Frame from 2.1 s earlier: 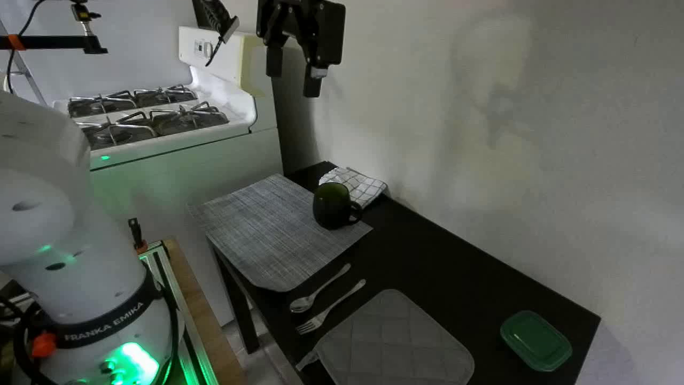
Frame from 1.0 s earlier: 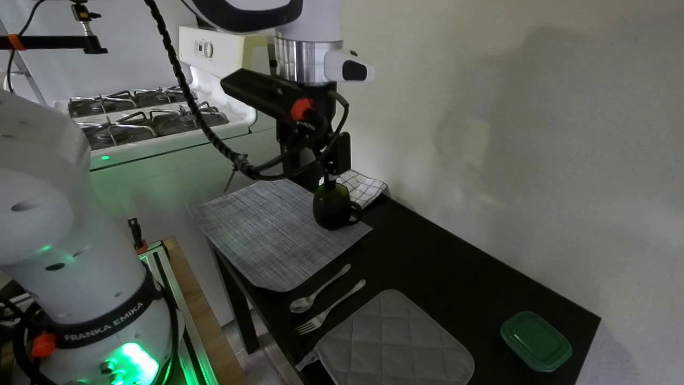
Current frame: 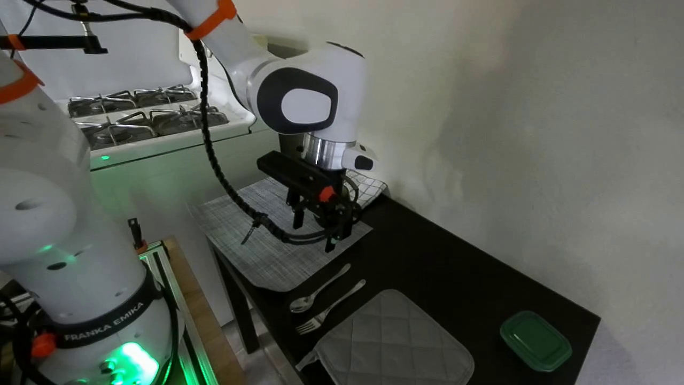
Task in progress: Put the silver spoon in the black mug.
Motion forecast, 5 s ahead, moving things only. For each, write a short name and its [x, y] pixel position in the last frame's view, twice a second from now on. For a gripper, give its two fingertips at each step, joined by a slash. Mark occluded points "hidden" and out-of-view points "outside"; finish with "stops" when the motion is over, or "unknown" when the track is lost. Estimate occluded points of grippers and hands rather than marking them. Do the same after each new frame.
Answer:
silver spoon: [318, 290] [318, 290] [318, 290] [318, 290] [318, 289] [318, 288] [318, 287] [324, 278] [335, 264] [345, 218] [341, 186]
gripper: [330, 250]/[299, 229] [332, 255]/[302, 234] [355, 260]/[328, 241] [347, 276]/[327, 260] [345, 282]/[328, 269] [339, 279]/[336, 276] [339, 279]/[336, 277] [345, 273]/[342, 270] [351, 255]/[347, 253] [356, 212]/[352, 210] [357, 171]/[353, 170]

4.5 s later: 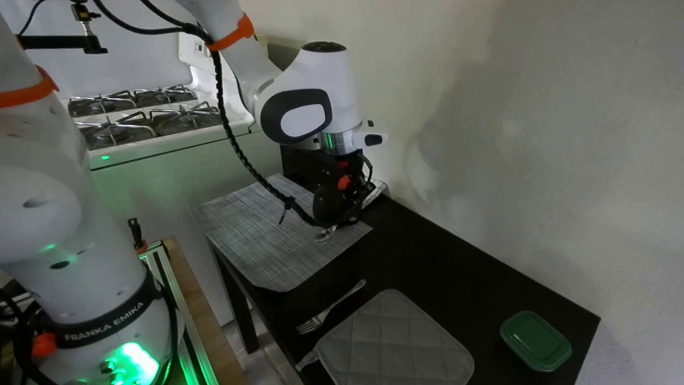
silver spoon: [346, 215] [341, 184] [335, 163] [330, 157] [332, 150] [334, 147] [338, 146] [339, 148] [340, 153] [342, 158] [343, 166]
gripper: [356, 209]/[353, 208] [356, 169]/[353, 167] [341, 151]/[338, 149] [338, 150]/[334, 149] [341, 142]/[337, 140] [343, 135]/[339, 133] [346, 137]/[342, 136] [344, 141]/[340, 140] [344, 143]/[340, 142] [345, 150]/[341, 149] [346, 156]/[342, 155]

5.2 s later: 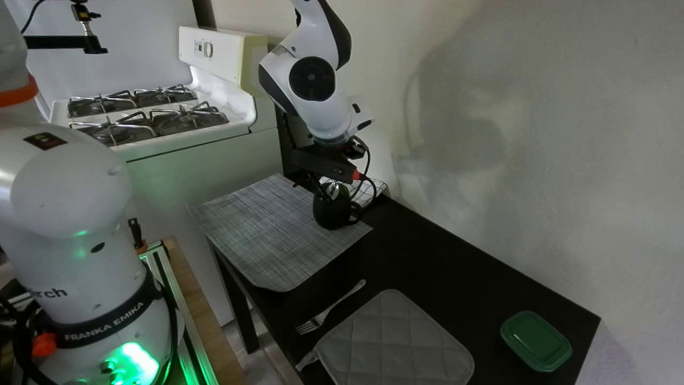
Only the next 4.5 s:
silver spoon: [343, 169] [342, 177] [341, 183] [340, 188] stops
gripper: [346, 158]/[342, 157] [346, 166]/[343, 164] [345, 172]/[341, 171] [346, 174]/[339, 172] [353, 175]/[330, 168] [360, 168]/[329, 161] [353, 177]/[321, 173] [350, 184]/[316, 180] [347, 172]/[311, 167] [343, 164]/[307, 157]

